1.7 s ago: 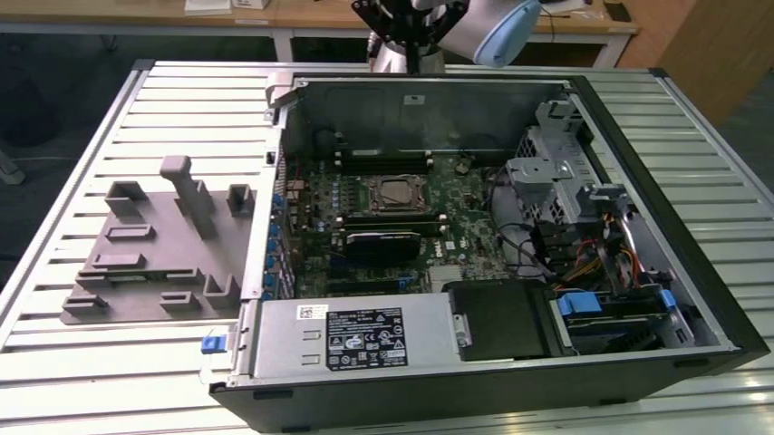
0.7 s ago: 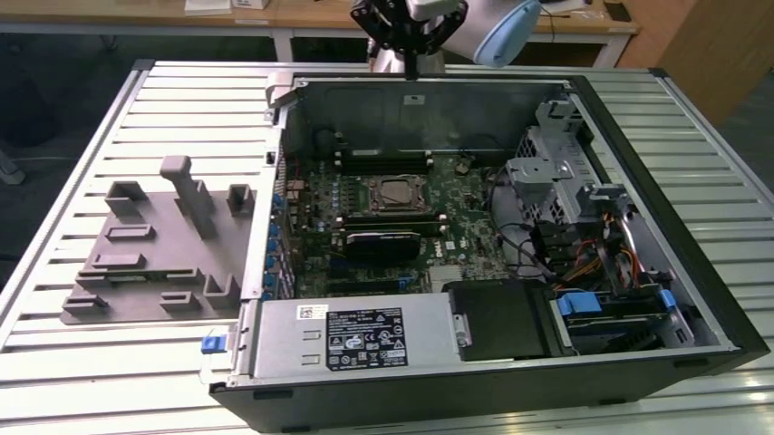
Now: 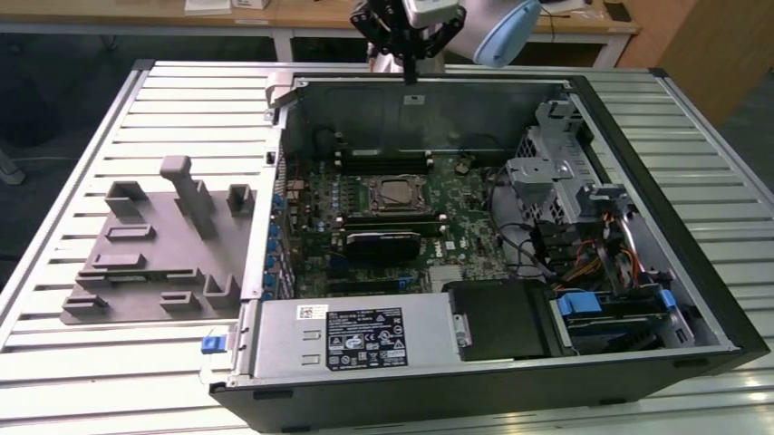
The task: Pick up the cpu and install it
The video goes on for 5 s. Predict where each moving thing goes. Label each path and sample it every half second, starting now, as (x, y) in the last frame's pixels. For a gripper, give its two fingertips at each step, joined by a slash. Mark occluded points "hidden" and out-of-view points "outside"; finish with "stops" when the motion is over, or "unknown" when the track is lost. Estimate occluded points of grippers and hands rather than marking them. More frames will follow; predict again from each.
gripper: (412, 87)/(411, 87) (411, 90)/(411, 90) (411, 92)/(410, 92) (411, 93)/(410, 93) (411, 96)/(410, 96) (411, 100)/(410, 100) (411, 104)/(410, 104) (411, 108)/(410, 108) (411, 112)/(410, 112) (411, 116)/(410, 116) (410, 119)/(410, 119)

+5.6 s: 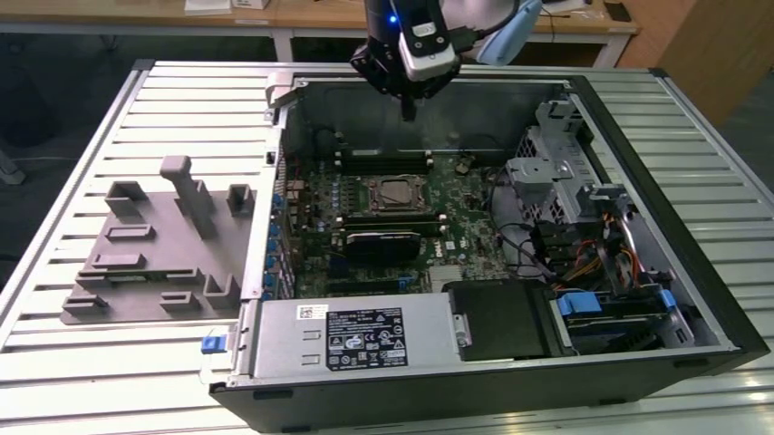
gripper: (410, 122)/(409, 122) (410, 126)/(409, 126) (409, 129)/(409, 129) (409, 132)/(408, 132) (408, 136)/(408, 135) (408, 138)/(407, 138) (407, 141)/(406, 141) (407, 141)/(406, 141) (405, 143)/(404, 143) stops

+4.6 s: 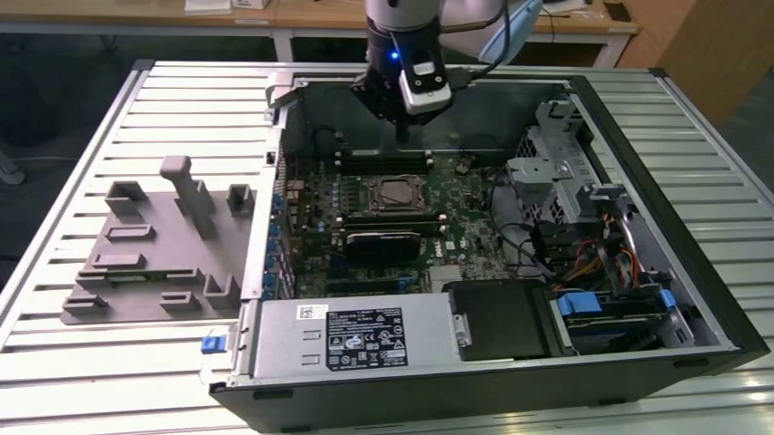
gripper: (403, 145)/(402, 145) (404, 148)/(403, 148) (407, 152)/(406, 151) (407, 155)/(406, 154) (406, 158)/(406, 158) (406, 163)/(405, 163) (406, 169)/(405, 169) (406, 173)/(405, 173) (406, 174)/(405, 174) (406, 178)/(405, 178) (405, 182)/(405, 182)

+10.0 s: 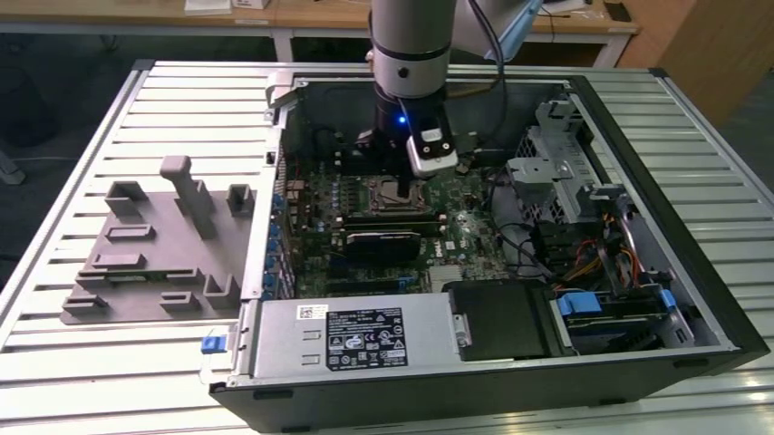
gripper: (404, 197)/(404, 197) (404, 197)/(403, 197) (402, 200)/(401, 200) (398, 202)/(398, 202) (393, 202)/(393, 202) (392, 206)/(391, 206) (389, 207)/(388, 207) (385, 209)/(384, 208) (382, 211)/(381, 211) stops

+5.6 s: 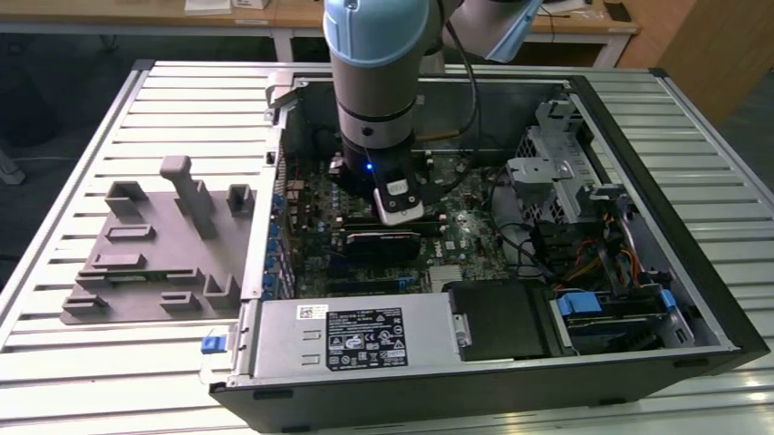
gripper: (379, 215)/(378, 215) (376, 215)/(376, 215) (374, 216)/(373, 216) (373, 216)/(372, 216) (372, 215)/(372, 215) (371, 215)/(371, 215) (370, 214)/(369, 214) (368, 215)/(368, 214) (368, 214)/(367, 214) (368, 209)/(367, 209) (368, 202)/(368, 202)

